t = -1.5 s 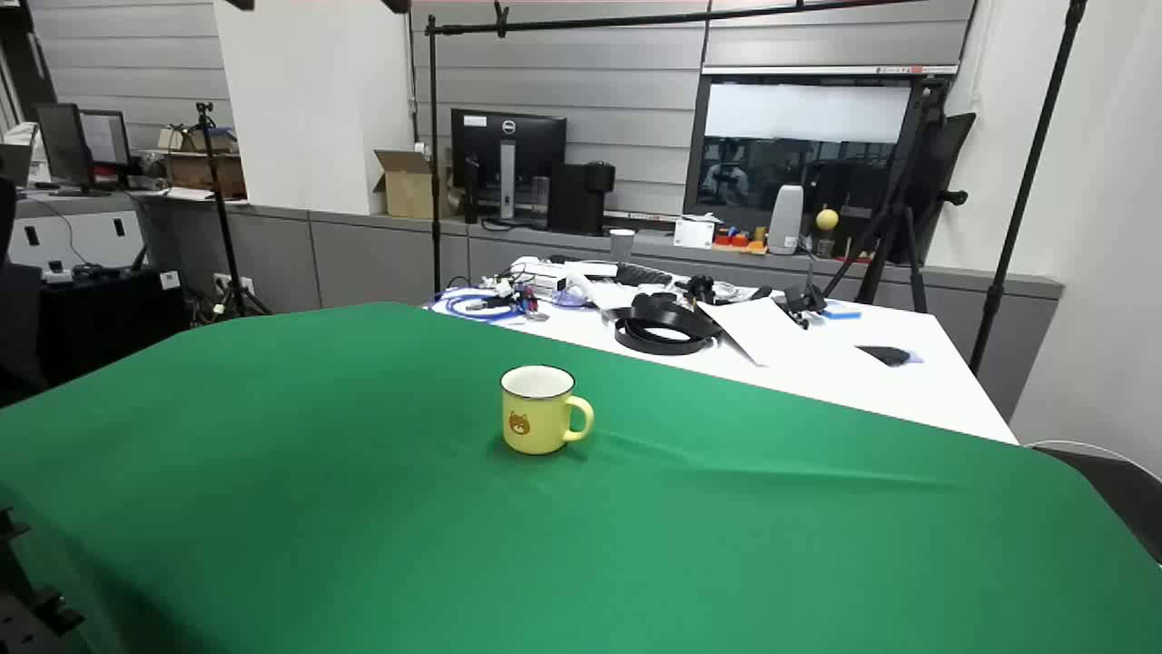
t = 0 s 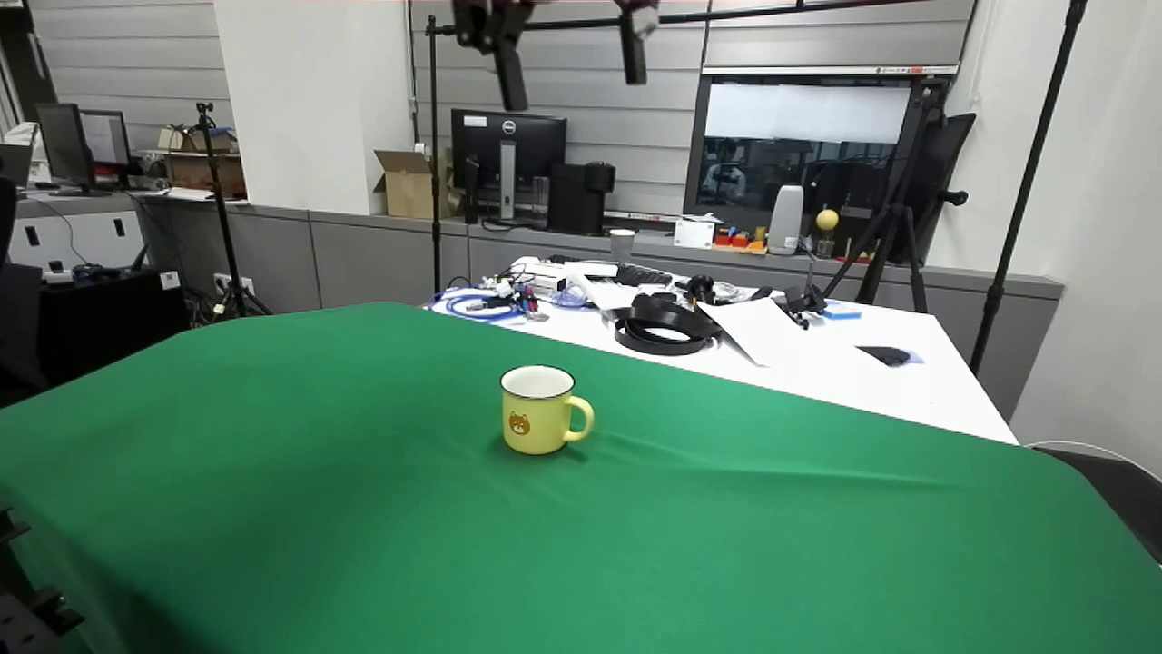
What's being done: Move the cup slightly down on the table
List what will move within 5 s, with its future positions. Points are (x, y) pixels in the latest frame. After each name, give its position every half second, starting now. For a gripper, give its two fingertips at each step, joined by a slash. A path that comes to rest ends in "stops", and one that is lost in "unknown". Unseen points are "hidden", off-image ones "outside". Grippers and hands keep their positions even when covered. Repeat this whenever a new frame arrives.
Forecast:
black two-finger gripper: (517, 109)/(637, 82) (561, 165)/(663, 149) (565, 191)/(661, 182) (561, 290)/(644, 287) (537, 312)/(617, 314) (534, 336)/(612, 336) (540, 365)/(615, 363) (555, 389)/(609, 389) (573, 395)/(594, 397) (561, 396)/(575, 398) (544, 396)/(555, 398)

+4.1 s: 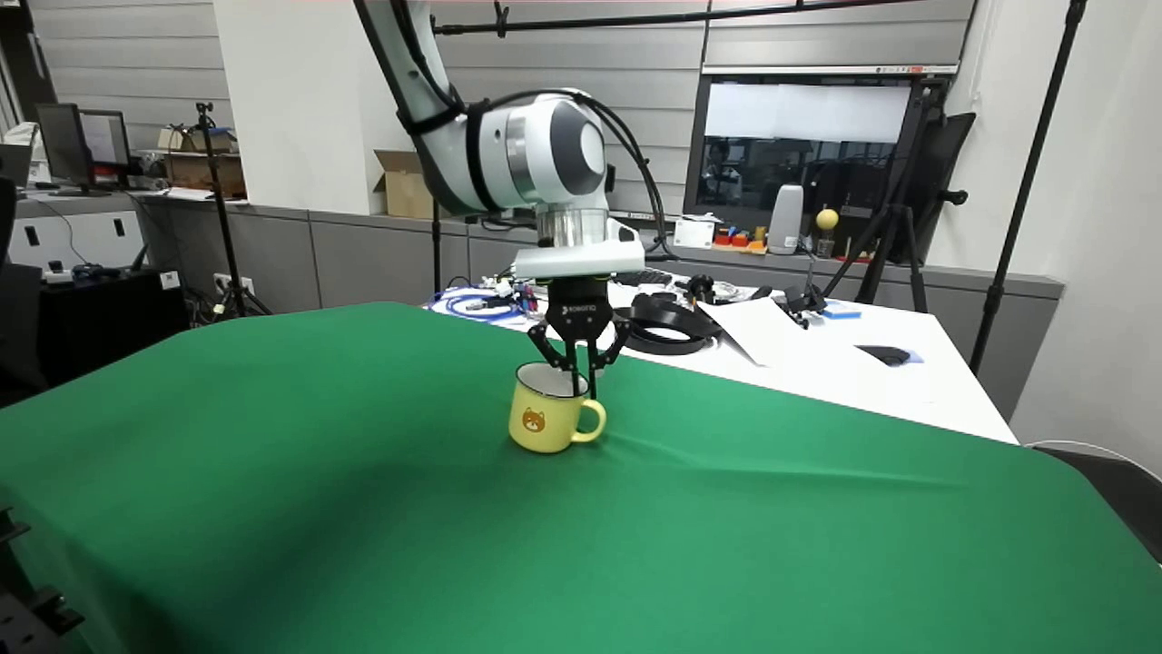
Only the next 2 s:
yellow mug with bear print: (552, 409) (536, 411) (519, 414) (506, 417) (501, 420)
black two-finger gripper: (576, 396)/(592, 398) (559, 396)/(572, 398) (541, 396)/(552, 398) (527, 399)/(537, 401) (521, 405)/(532, 409)

